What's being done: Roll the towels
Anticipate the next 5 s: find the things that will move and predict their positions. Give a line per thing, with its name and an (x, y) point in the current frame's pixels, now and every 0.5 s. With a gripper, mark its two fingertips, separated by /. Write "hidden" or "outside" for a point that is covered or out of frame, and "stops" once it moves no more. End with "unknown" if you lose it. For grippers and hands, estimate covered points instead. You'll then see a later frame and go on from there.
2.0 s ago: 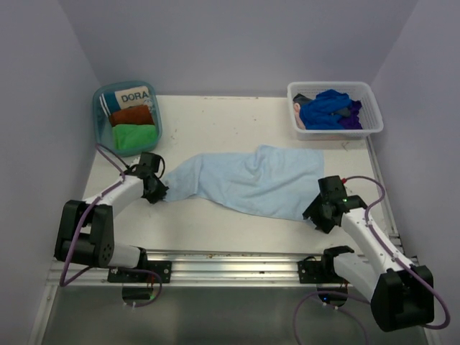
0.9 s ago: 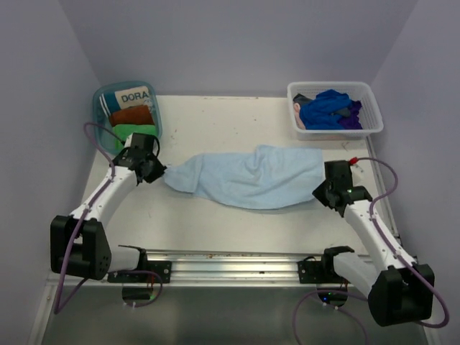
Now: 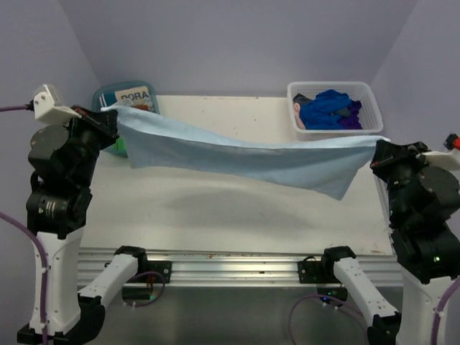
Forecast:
light blue towel: (244, 157) (241, 191) (239, 188) (239, 188) (233, 207) (234, 200) (232, 191) (231, 193) (231, 197) stops
robot's left gripper: (113, 111)/(113, 111) (67, 132)/(67, 132) (89, 146)/(89, 146) (68, 150)/(68, 150) (112, 151)/(112, 151) (147, 161)/(147, 161) (139, 152)/(139, 152) (136, 173)/(136, 173) (139, 196)/(139, 196) (135, 194)/(135, 194) (134, 203)/(134, 203)
robot's right gripper: (384, 140)/(384, 140) (425, 176)/(425, 176) (396, 176)/(396, 176) (423, 184)/(423, 184) (371, 178)/(371, 178) (326, 162)/(326, 162) (321, 144)/(321, 144) (328, 183)/(328, 183) (323, 206)/(323, 206) (327, 201)/(327, 201) (331, 205)/(331, 205)

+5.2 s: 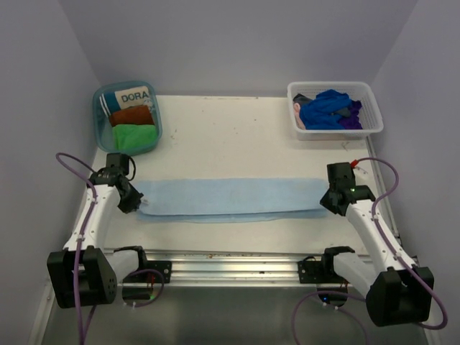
light blue towel: (231, 200) (231, 200) (231, 200) (231, 200) (231, 200) (231, 200) (231, 200) (243, 199) (258, 192) (257, 190) (249, 191)
robot's left gripper: (136, 208)/(136, 208) (137, 209)/(137, 209) (132, 208)/(143, 198) (154, 193)/(164, 186) (152, 194)/(162, 188) (146, 186)/(157, 180) (144, 193)/(154, 186) (158, 194)/(168, 189) (194, 187)/(203, 183) (179, 176)/(188, 173) (178, 193)/(179, 193)
robot's right gripper: (329, 206)/(329, 206) (328, 208)/(328, 208) (323, 204)/(331, 209) (314, 193)/(316, 194) (314, 187)/(317, 188) (317, 184)/(331, 191) (319, 195)/(323, 198) (336, 192)/(336, 192) (349, 165)/(349, 165) (307, 157)/(307, 157) (266, 165)/(267, 165)

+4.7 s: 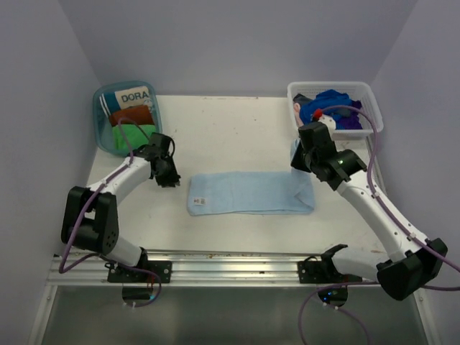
light blue towel: (254, 190) (245, 191) (239, 193) (237, 193) (236, 193) stops
robot's left gripper: (176, 185)/(179, 184) (180, 193)/(181, 193) (188, 193)/(188, 193) (189, 192)/(190, 192) (190, 192)/(190, 192) (190, 192)/(190, 192) (190, 192)/(190, 192) (177, 184)/(178, 183) (193, 175)/(194, 175) (193, 172)/(194, 172) (199, 175)/(200, 175)
robot's right gripper: (296, 159)/(296, 159) (251, 168)/(251, 168) (219, 173)/(219, 173) (211, 175)/(211, 175) (203, 180)/(203, 180) (198, 182)/(198, 182) (191, 185)/(202, 183) (241, 179)/(241, 179) (269, 176)/(269, 176) (272, 175)/(272, 175) (275, 173)/(275, 173)

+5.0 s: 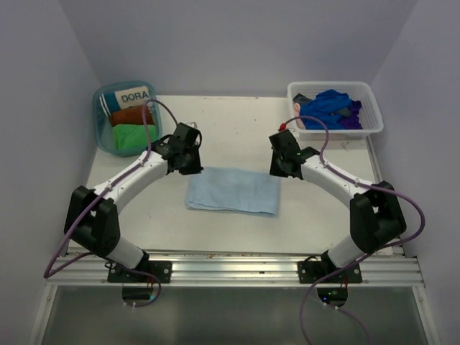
robot's left gripper: (198, 172)/(200, 172) (195, 191)/(196, 191) (205, 159)/(206, 159) (212, 163)/(213, 163) (216, 181)/(217, 181) (213, 170)/(217, 171) (222, 197)/(227, 197) (223, 214)/(226, 214) (211, 220)/(222, 220) (214, 223)/(221, 223) (216, 224)/(224, 223)
robot's right gripper: (275, 172)/(275, 172) (274, 195)/(274, 195) (263, 220)/(263, 220) (262, 189)/(262, 189) (265, 201)/(265, 201) (263, 209)/(263, 209) (259, 210)/(259, 210) (262, 221)/(262, 221) (261, 218)/(269, 217) (261, 224)/(269, 223) (262, 223)/(265, 223)

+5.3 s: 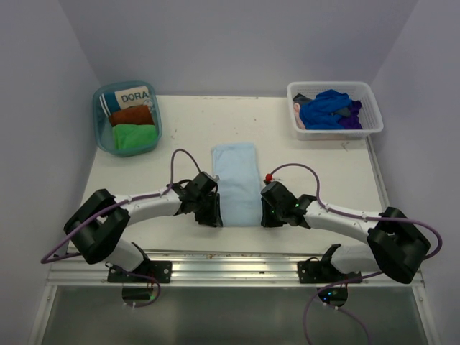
light blue towel: (239, 184) (239, 184) (237, 178) (236, 174) (237, 173) (237, 172) (237, 172) (237, 171) (237, 171) (239, 171) (245, 182)
robot's left gripper: (217, 225)/(222, 225) (219, 224)/(219, 224) (221, 203)/(221, 203) (218, 188)/(218, 188) (214, 186)/(216, 185) (219, 180)/(224, 179) (227, 187)/(230, 186) (229, 189)/(232, 189) (230, 188)/(233, 187) (228, 186)/(231, 185) (225, 182)/(228, 181)
robot's right gripper: (262, 223)/(265, 223) (264, 219)/(264, 219) (260, 202)/(260, 202) (260, 188)/(260, 188) (257, 180)/(257, 180) (255, 180)/(256, 180) (257, 179)/(257, 179) (258, 179)/(263, 179) (253, 178)/(255, 178) (256, 179)/(257, 179) (244, 202)/(245, 202)

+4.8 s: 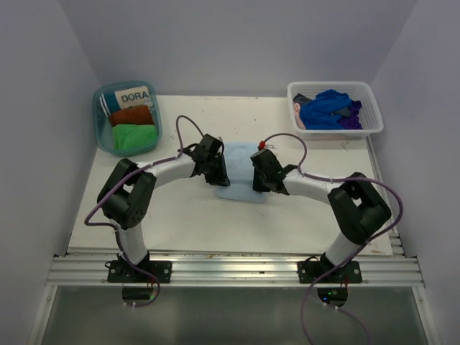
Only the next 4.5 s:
light blue towel: (241, 172) (249, 190) (250, 193) (251, 194) (251, 194) (252, 195) (254, 196) (255, 196) stops
robot's left gripper: (226, 184)/(229, 183) (229, 177)/(232, 176) (229, 170)/(232, 169) (222, 184)/(224, 184) (221, 178)/(223, 177) (205, 172)/(210, 171) (192, 174)/(197, 173) (197, 190)/(208, 186) (213, 195)/(230, 190) (226, 199)/(230, 198)
robot's right gripper: (255, 187)/(256, 187) (237, 207)/(238, 207) (237, 193)/(238, 193) (242, 200)/(243, 200) (248, 207)/(248, 207) (233, 203)/(243, 199) (224, 219)/(236, 208) (233, 213)/(233, 212) (233, 216)/(233, 216) (235, 216)/(236, 216)

